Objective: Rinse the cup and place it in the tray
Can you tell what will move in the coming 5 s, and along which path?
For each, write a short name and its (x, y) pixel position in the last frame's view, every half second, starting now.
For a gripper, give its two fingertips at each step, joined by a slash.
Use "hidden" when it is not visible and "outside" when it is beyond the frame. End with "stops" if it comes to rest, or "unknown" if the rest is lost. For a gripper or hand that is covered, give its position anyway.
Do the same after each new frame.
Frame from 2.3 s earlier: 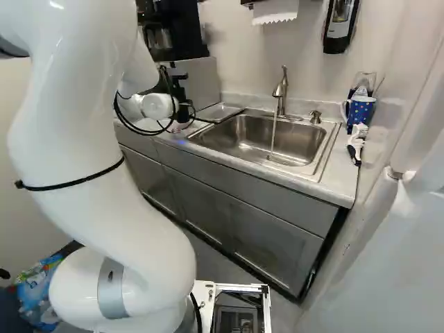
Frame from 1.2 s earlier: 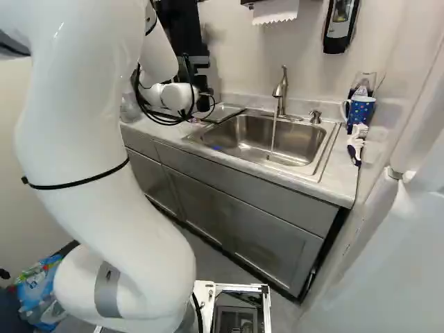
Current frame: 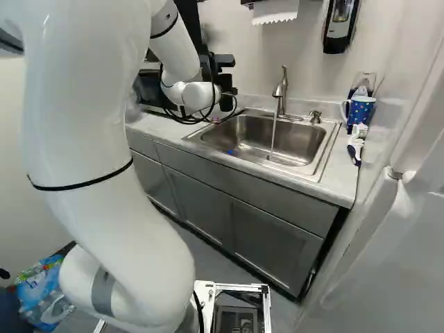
dark plastic cup: (225, 93) (235, 100) (246, 106) (256, 119) (266, 129) (273, 135) stops
black robot gripper: (218, 87)/(235, 90) (228, 93)/(246, 97) (239, 100)/(256, 103) (249, 112)/(266, 115) (259, 121)/(277, 126) (267, 126)/(284, 130) stops

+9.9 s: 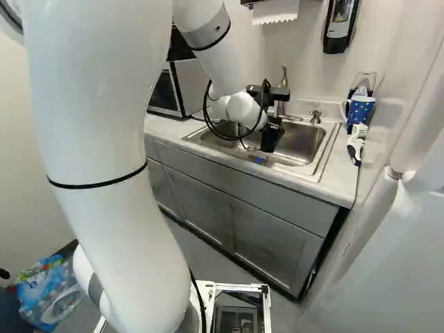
dark plastic cup: (271, 135) (260, 131) (250, 123) (245, 115) (244, 107) (243, 100) (243, 95) (243, 95) (242, 94) stops
black robot gripper: (265, 126)/(282, 130) (254, 123)/(272, 127) (243, 116)/(261, 120) (238, 107)/(255, 110) (237, 99)/(255, 102) (236, 92)/(254, 95) (236, 87)/(254, 90) (237, 86)/(254, 91) (237, 84)/(253, 95) (239, 82)/(251, 98) (242, 81)/(249, 99)

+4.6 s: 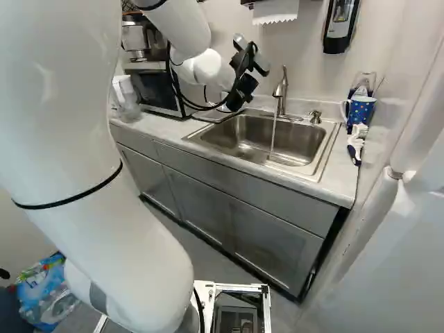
dark plastic cup: (241, 92) (243, 90) (243, 88) (244, 86) stops
black robot gripper: (239, 82)/(250, 99) (243, 80)/(248, 99) (246, 79)/(246, 98) (249, 77)/(244, 95) stops

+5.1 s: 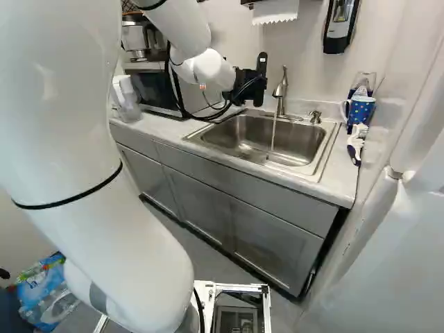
dark plastic cup: (244, 85) (243, 87) (243, 90) (242, 92) (242, 93) (243, 94) (242, 94) (238, 93) (231, 88) (224, 88) (220, 93)
black robot gripper: (249, 77)/(243, 94) (246, 78)/(246, 97) (243, 80)/(248, 99) (240, 81)/(250, 98) (238, 83)/(252, 96) (237, 85)/(254, 93) (236, 86)/(253, 90) (231, 85)/(249, 88) (224, 82)/(241, 84) (218, 82)/(234, 85) (214, 88)/(229, 90)

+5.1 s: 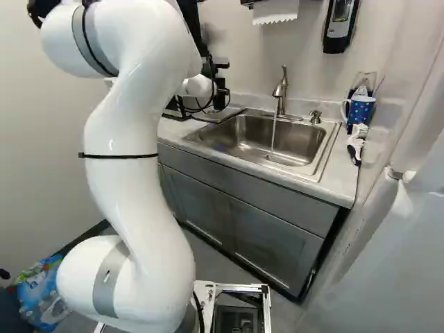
black robot gripper: (213, 89)/(228, 92) (213, 95)/(228, 98) (209, 94)/(232, 98) (206, 90)/(234, 95) (206, 84)/(234, 88) (206, 77)/(235, 82) (213, 71)/(242, 75) (221, 67)/(250, 71) (230, 60)/(260, 65) (240, 54)/(269, 58) (247, 50)/(277, 54)

